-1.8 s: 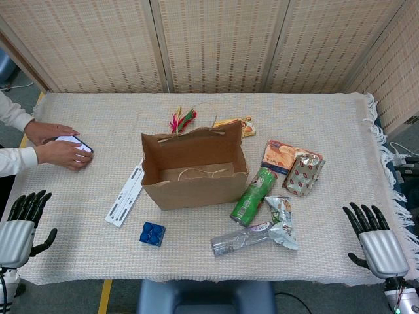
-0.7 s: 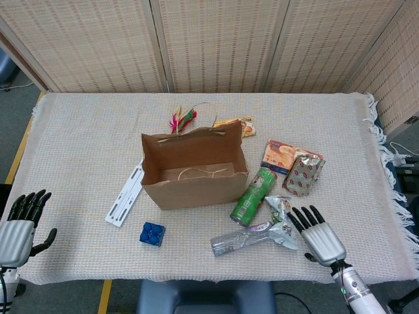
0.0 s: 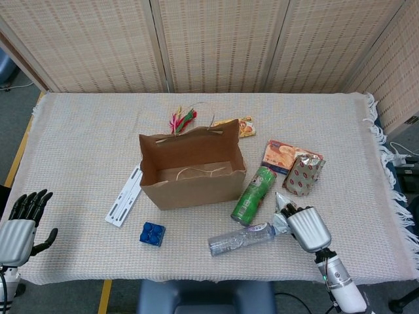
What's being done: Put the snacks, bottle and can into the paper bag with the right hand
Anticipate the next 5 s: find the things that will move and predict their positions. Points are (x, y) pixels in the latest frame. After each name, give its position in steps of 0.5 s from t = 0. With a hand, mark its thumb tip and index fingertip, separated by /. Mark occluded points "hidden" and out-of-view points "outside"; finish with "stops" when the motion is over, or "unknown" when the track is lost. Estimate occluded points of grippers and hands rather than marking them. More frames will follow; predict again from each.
silver-white snack bag: (287, 216) (275, 179) (236, 148) (208, 146) (202, 167) (201, 177) (201, 176) (201, 176) (201, 176) (201, 176) hidden
clear plastic bottle: (242, 239) (242, 239) (242, 239) (242, 239) (242, 239) (242, 239) (242, 239) (242, 239) (249, 240) (251, 219) (226, 181)
right robot hand: (291, 234)/(282, 211) (283, 206)/(276, 180) (244, 176)/(236, 148) (213, 164)/(202, 128) (242, 164)/(233, 117) (283, 209)/(270, 162) (284, 254)/(259, 216) (255, 261)/(226, 229) (239, 254)/(218, 229) (237, 231)/(224, 204) (214, 194)/(203, 162)

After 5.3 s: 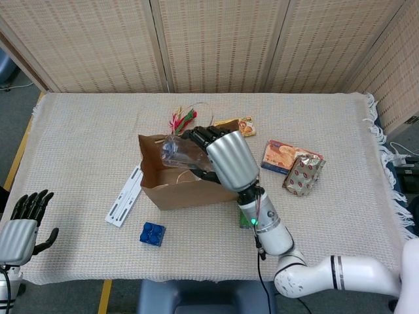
clear plastic bottle: (202, 157) (195, 155) (209, 167) (214, 170) (214, 170) (214, 170) (214, 170) (214, 170) (214, 170) (214, 170) hidden
gold snack pack with red spots: (304, 175) (304, 175) (304, 175) (304, 175) (303, 175) (299, 181) (302, 184) (314, 156) (285, 143) (232, 149) (208, 166)
right robot hand: (191, 169)/(181, 136) (182, 166)/(176, 136) (205, 167)/(197, 116) (279, 180)/(278, 131) (301, 186)/(303, 145) (292, 184)/(294, 154) (298, 171)/(299, 160) (310, 134)/(313, 130) (279, 119)/(283, 115) (220, 126)/(222, 122) (227, 139)/(226, 106)

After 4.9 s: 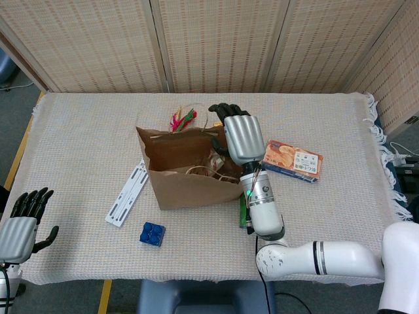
gold snack pack with red spots: (213, 165) (189, 171) (189, 171) (189, 171) (189, 171) (189, 171) (189, 171) (189, 171) (189, 171) (189, 174) (192, 174)
orange and blue snack box: (292, 161) (292, 161) (292, 161) (292, 161) (289, 161) (285, 154) (266, 141) (212, 129) (182, 143) (187, 157) (179, 163)
right robot hand: (213, 139)/(209, 109) (282, 143)/(293, 92) (315, 183)/(323, 139) (303, 184)/(310, 144) (289, 178)/(297, 145) (283, 168)/(291, 140) (268, 158)/(273, 123) (222, 154)/(218, 107) (196, 166)/(187, 115) (199, 160)/(195, 106) (264, 164)/(255, 111)

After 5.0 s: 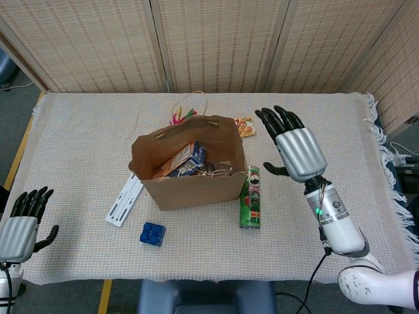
green chips can: (250, 197) (250, 197) (250, 197) (252, 197) (257, 198) (271, 174) (246, 133) (185, 149) (184, 148) (207, 153) (210, 162)
right robot hand: (264, 164)/(255, 111) (291, 218)/(257, 188) (260, 220)/(240, 205) (252, 218)/(236, 205) (255, 219)/(241, 210) (267, 199)/(254, 188) (246, 165)/(231, 145) (185, 175)/(168, 164) (182, 174)/(166, 162) (197, 178)/(175, 137) (268, 175)/(244, 126)

